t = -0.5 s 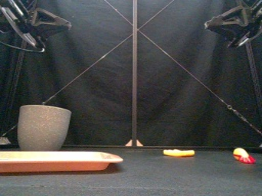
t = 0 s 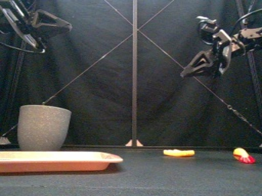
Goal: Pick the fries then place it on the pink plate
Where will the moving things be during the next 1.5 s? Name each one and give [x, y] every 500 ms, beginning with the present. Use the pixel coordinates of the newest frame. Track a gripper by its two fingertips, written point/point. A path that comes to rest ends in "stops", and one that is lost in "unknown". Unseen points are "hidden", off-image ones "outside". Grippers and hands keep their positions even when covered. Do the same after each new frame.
left gripper: [72, 27]/[70, 29] [73, 29]/[72, 32] [72, 35]/[71, 37] [71, 40]/[70, 42]
right gripper: [181, 75]/[183, 77] [173, 85]/[177, 97] [176, 114]/[184, 121] [179, 142]/[191, 146]

